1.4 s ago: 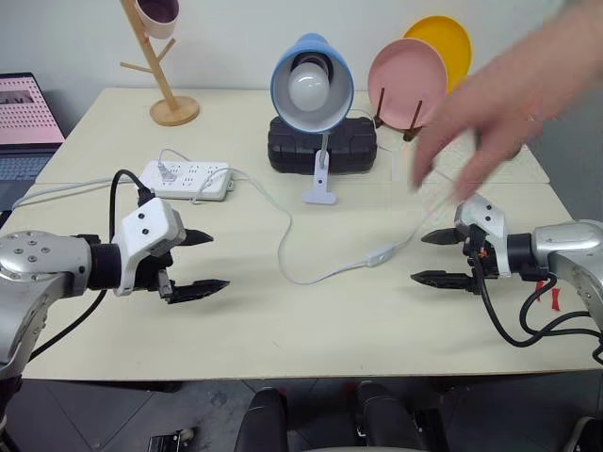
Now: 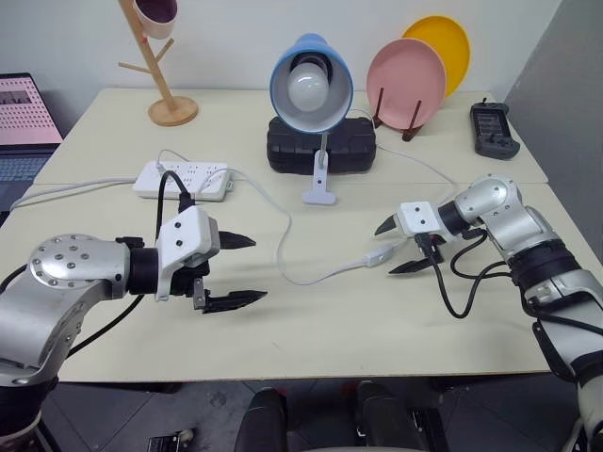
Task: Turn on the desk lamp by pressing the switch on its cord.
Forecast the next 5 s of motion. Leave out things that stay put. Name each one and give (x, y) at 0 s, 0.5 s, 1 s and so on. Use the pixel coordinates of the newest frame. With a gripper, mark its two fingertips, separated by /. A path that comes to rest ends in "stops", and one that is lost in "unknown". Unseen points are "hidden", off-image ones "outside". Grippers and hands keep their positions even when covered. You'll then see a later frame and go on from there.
white inline cord switch: (380, 255) (377, 252) (374, 249) (351, 234) (343, 230) (341, 232) (341, 234) (342, 234) (344, 236) (340, 241) (338, 240)
left gripper: (256, 244)/(268, 293) (260, 235)/(277, 279) (263, 221)/(285, 257) (305, 244)/(323, 255) (324, 229)/(331, 231) (331, 225)/(335, 226) (335, 225)/(340, 226) (336, 228)/(341, 228) (338, 231)/(342, 232) (326, 235)/(330, 236) (254, 246)/(272, 281)
right gripper: (374, 234)/(388, 273) (380, 241)/(387, 263) (384, 245)/(383, 256) (364, 236)/(360, 242) (357, 234)/(353, 239) (355, 237)/(352, 242) (355, 238)/(351, 244) (355, 239)/(351, 244) (357, 240)/(353, 246) (354, 245)/(350, 250) (346, 237)/(346, 247)

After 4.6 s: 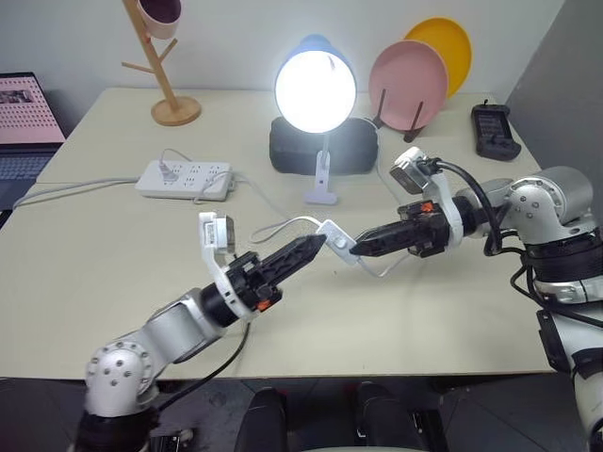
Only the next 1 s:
white inline cord switch: (339, 242) (338, 239) (343, 259)
left gripper: (322, 235)/(327, 236) (237, 249)/(258, 292) (224, 217)/(244, 259)
right gripper: (352, 246)/(349, 251) (344, 235)/(345, 246) (362, 234)/(367, 266)

